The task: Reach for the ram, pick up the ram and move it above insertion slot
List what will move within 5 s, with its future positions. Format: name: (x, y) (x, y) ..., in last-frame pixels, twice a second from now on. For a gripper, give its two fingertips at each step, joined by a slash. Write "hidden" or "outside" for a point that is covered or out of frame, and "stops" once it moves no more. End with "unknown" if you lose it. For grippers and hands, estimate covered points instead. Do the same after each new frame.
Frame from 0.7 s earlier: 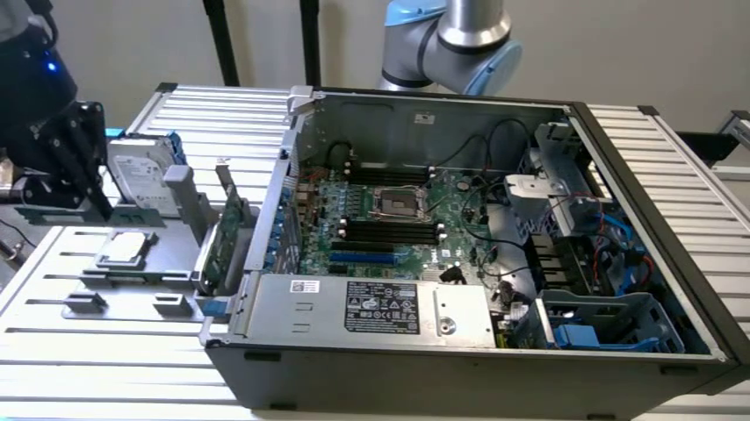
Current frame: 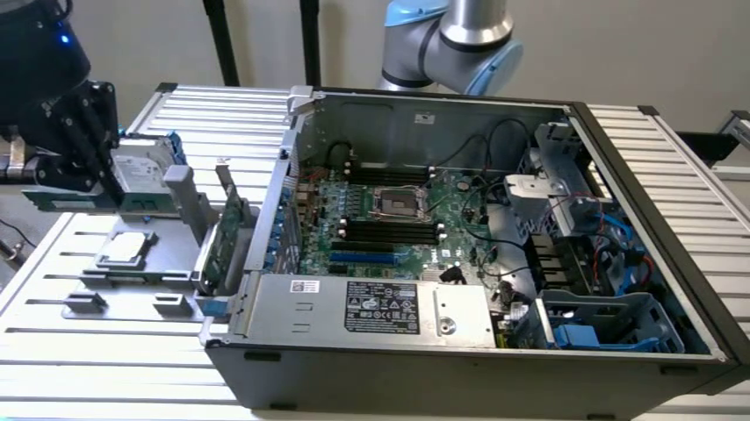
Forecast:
green RAM stick: (101, 201) (115, 195) (131, 190) (152, 187) (173, 184) (194, 181) (215, 178) (236, 176) (258, 173) (279, 171) (300, 169)
gripper: (115, 201)/(114, 204) (130, 194)/(128, 197) (148, 190)/(147, 192) (168, 185)/(167, 187) (188, 181)/(187, 184) (210, 178)/(209, 181) (232, 177)/(232, 179) (254, 175)/(254, 177) (276, 172)/(276, 175) (297, 170)/(297, 172) (317, 167)/(317, 170)

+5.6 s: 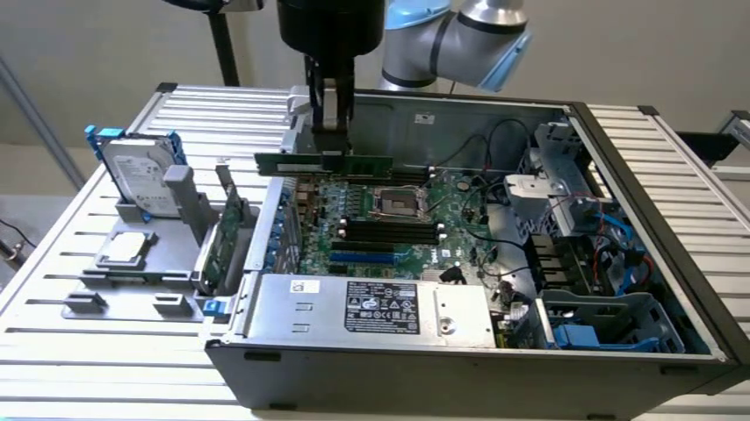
green RAM stick: (325, 166) (343, 162) (361, 158) (377, 154) (390, 150) (399, 144) (405, 140) (410, 138) (412, 136) stops
gripper: (340, 164)/(340, 166) (359, 161)/(359, 163) (376, 158)/(377, 160) (393, 154)/(393, 156) (404, 148)/(405, 150) (413, 143)/(414, 145) (419, 139)/(420, 141) (423, 137)/(424, 139) (425, 134)/(425, 136) stops

